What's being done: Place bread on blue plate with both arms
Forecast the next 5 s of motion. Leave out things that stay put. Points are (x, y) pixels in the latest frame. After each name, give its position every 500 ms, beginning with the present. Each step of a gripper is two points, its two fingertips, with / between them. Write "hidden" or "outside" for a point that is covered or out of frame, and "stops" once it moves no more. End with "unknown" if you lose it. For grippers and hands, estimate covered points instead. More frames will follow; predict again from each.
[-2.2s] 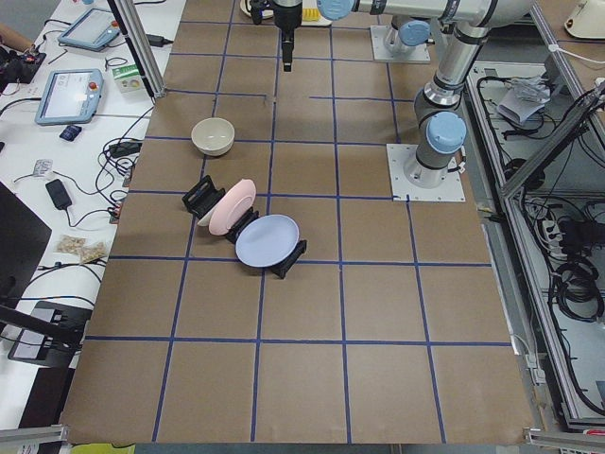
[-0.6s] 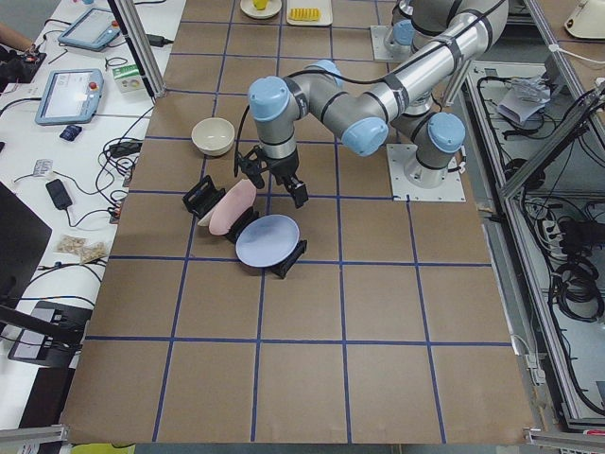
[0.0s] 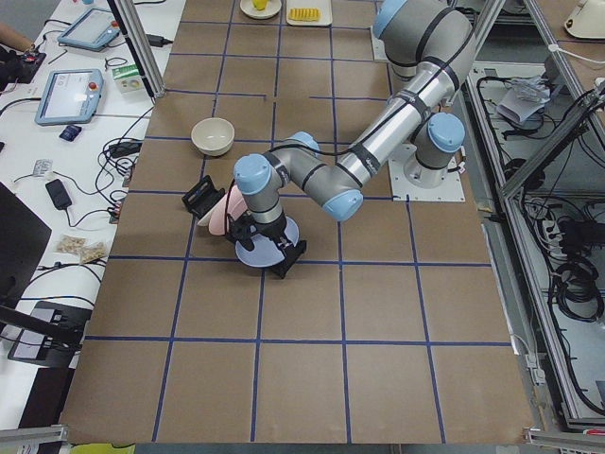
blue plate: (268, 240) (268, 240) (268, 240) (269, 241) (270, 241) (272, 240) (279, 221) (282, 138) (284, 97) (286, 93) (287, 89)
yellow ridged bread: (304, 14) (304, 14) (304, 14) (304, 10) (304, 6) (304, 4) hidden hidden hidden hidden (281, 30)
left gripper: (291, 261)/(297, 253) (291, 263)/(297, 256) (291, 266)/(297, 259) (290, 263)/(294, 257) (288, 259)/(292, 256) (288, 255)/(291, 252) (288, 235)/(291, 232) (284, 157)/(287, 154) (284, 117)/(286, 115) (287, 111)/(289, 110) (290, 105)/(292, 104)
right gripper: outside outside (301, 14)/(301, 8) (301, 11)/(301, 6) (301, 9)/(301, 3) (301, 7)/(301, 1) outside outside outside outside (278, 33)/(277, 27)

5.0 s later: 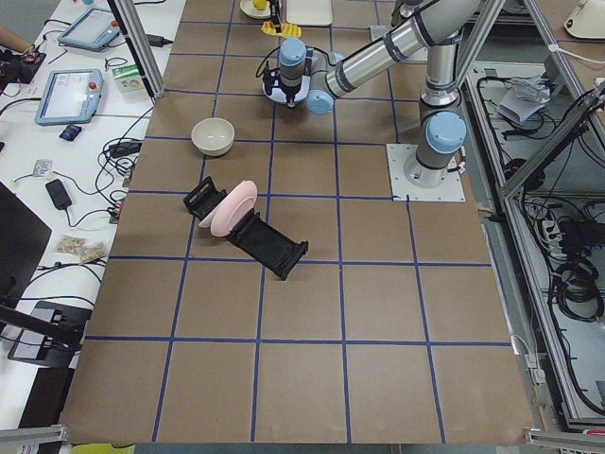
yellow ridged bread: (281, 29) (283, 49) (286, 68) (288, 84) (289, 89) (291, 94) stops
left gripper: (290, 106)/(292, 104) (282, 96)/(283, 93) (274, 85)/(274, 82) (268, 77)/(268, 73) (272, 74)/(272, 70) (276, 71)/(276, 67) stops
right gripper: (278, 32)/(277, 26) (280, 52)/(279, 46) (281, 71)/(281, 65) (283, 87)/(283, 81) (285, 93)/(284, 86) (286, 98)/(285, 90) (286, 94)/(285, 86) (284, 80)/(284, 73) (282, 63)/(282, 57) (281, 48)/(281, 43) (280, 48)/(280, 43)

